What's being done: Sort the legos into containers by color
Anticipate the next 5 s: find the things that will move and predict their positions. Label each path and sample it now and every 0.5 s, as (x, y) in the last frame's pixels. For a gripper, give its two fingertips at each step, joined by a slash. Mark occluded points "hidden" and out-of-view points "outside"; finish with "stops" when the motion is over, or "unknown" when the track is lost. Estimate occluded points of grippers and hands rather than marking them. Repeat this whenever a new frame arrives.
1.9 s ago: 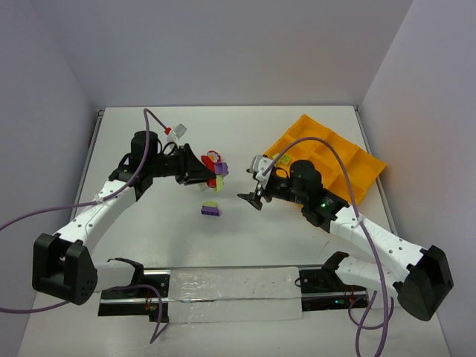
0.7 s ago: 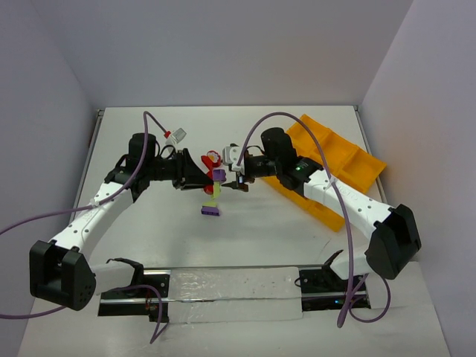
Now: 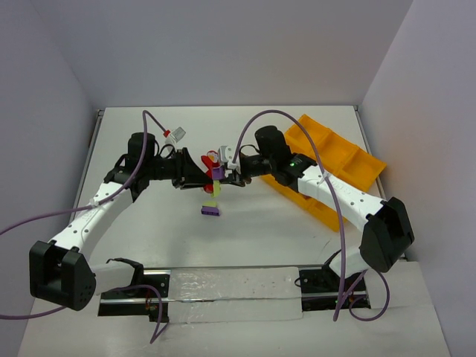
purple rounded lego: (218, 173) (219, 174) (236, 164) (274, 153) (309, 156) hidden (312, 181) hidden (312, 181) stops
long lime green lego: (216, 187) (216, 189) (215, 191) (208, 188) (206, 184) (206, 183) (206, 182) (207, 181) stops
red rectangular lego: (209, 185) (209, 186) (207, 185) (201, 182) (199, 179) (199, 177) (199, 176) stops
robot's left gripper: (209, 183)/(212, 181) (209, 184)/(212, 182) (208, 184)/(211, 182) (200, 183)/(204, 181) (198, 180)/(203, 177) (197, 178)/(202, 175) stops
robot's right gripper: (218, 181)/(218, 171) (220, 182)/(220, 172) (235, 170)/(237, 161) (271, 154)/(279, 150) (314, 159)/(323, 162) (314, 166)/(322, 170) (308, 166)/(323, 173) (260, 169)/(273, 165) (221, 195)/(232, 185) (204, 186)/(214, 180) (203, 184)/(208, 181)

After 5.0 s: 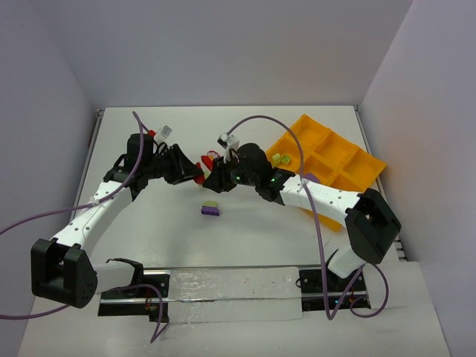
long lime green lego: (206, 178) (223, 175) (242, 169) (267, 162) (286, 163) hidden hidden hidden hidden (291, 161) (291, 161)
red rectangular lego: (199, 173) (200, 174) (200, 174) (201, 175) (205, 178) (223, 191) (237, 201) (240, 203) stops
robot's left gripper: (198, 175)/(203, 172) (198, 176)/(203, 172) (198, 176)/(203, 173) (198, 176)/(203, 173) (202, 179)/(208, 177) (222, 193)/(229, 191) (233, 201)/(240, 200) (229, 201)/(248, 199) (222, 187)/(243, 184) (174, 167)/(194, 156) (169, 171)/(189, 161)
robot's right gripper: (203, 184)/(208, 181) (225, 177)/(225, 177) (241, 171)/(242, 171) (273, 157)/(274, 157) (275, 153)/(292, 156) (272, 155)/(288, 157) (280, 160)/(299, 162) (283, 163)/(303, 165) (279, 174)/(298, 176) (238, 201)/(258, 197) (230, 200)/(249, 195)

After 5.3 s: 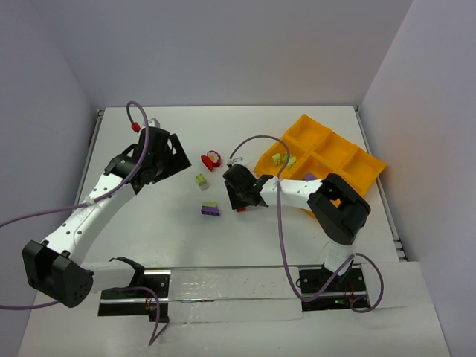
red rectangular lego: (240, 203) (267, 181) (294, 160) (319, 163) (338, 189) (336, 197) (332, 201) stops
robot's left gripper: (167, 172)/(188, 162) (165, 174)/(186, 164) (171, 177)/(192, 169) (177, 177)/(197, 169) (180, 176)/(200, 168) (184, 173)/(203, 164) (181, 174)/(201, 168) (189, 180)/(206, 173) (193, 184)/(208, 177) stops
robot's right gripper: (234, 203)/(243, 200) (242, 182)/(251, 181) (287, 152)/(296, 155) (327, 149)/(335, 154) (342, 185)/(349, 191) (338, 183)/(352, 199) (295, 149)/(315, 157) (277, 158)/(298, 163) stops

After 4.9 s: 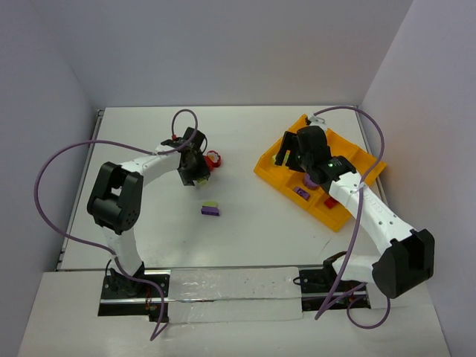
small lime green lego: (201, 179) (201, 181) (210, 176) (220, 170) (224, 164) (224, 161) (222, 160) (220, 158) (232, 153) (238, 150) (245, 142)
white lego: (204, 185) (202, 185) (213, 179) (224, 172) (229, 165) (230, 163) (239, 161) (281, 151) hidden hidden hidden
robot's left gripper: (194, 184)/(206, 179) (197, 183)/(204, 180) (206, 182)/(213, 179) (220, 173)/(226, 170) (223, 167)/(227, 164) (223, 165)/(227, 162) (221, 165)/(225, 162) (218, 165)/(223, 161) (231, 156)/(237, 153) (234, 155)/(240, 153) (243, 144)/(249, 142)
robot's right gripper: (278, 157)/(298, 162) (278, 160)/(298, 164) (266, 163)/(286, 165) (226, 176)/(242, 171) (224, 173)/(238, 170) (224, 171)/(232, 170) (232, 171)/(236, 170) (268, 159)/(272, 161) (328, 155)/(332, 158) (350, 159)/(354, 162) (356, 164)/(365, 175)

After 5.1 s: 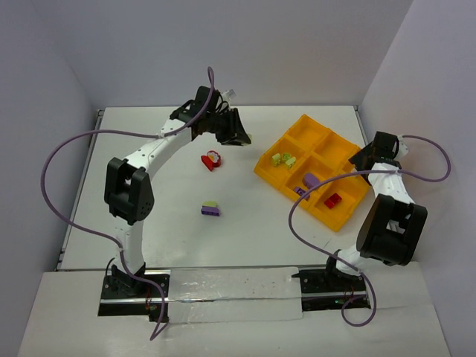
small lime green lego: (247, 139) (267, 138) (279, 152) (277, 170) stops
red lego with flower top: (211, 160) (211, 160) (211, 160) (211, 160) (211, 160) (211, 160) (214, 162) (215, 163) (215, 163) (211, 162) (201, 175)
robot's left gripper: (244, 144)/(250, 142) (262, 142)/(268, 141) (276, 154)/(286, 150) (253, 154)/(268, 150) (191, 148)/(213, 143) (196, 149)/(217, 148) (207, 155)/(226, 156) (211, 165)/(230, 166) (209, 162)/(224, 163) (208, 159)/(223, 160) (191, 179)/(208, 178)
robot's right gripper: (355, 163)/(366, 177) (340, 142)/(354, 154) (333, 136)/(348, 147) (331, 137)/(347, 148) (312, 140)/(329, 149) (303, 143)/(320, 150) (302, 143)/(320, 150) (301, 143)/(318, 150) (300, 143)/(317, 150) (299, 143)/(316, 150) (296, 148)/(313, 154)

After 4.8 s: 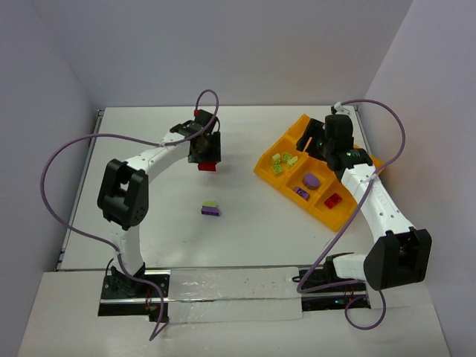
red lego with flower top: (207, 161) (194, 190) (194, 190) (194, 190) (190, 180) (186, 167) (184, 158) stops
robot's left gripper: (200, 162)/(216, 162) (186, 192)/(202, 189) (181, 194)/(202, 189) (185, 188)/(201, 185) (182, 182)/(198, 178) (174, 158)/(190, 152) (175, 157)/(191, 149) stops
robot's right gripper: (298, 143)/(315, 150) (295, 148)/(312, 155) (295, 148)/(312, 154) (295, 148)/(312, 154) (293, 149)/(310, 155) (283, 153)/(300, 159) (247, 161)/(264, 163) (204, 169)/(219, 167) (194, 163)/(209, 163) (188, 159)/(202, 160) (186, 158)/(193, 159)

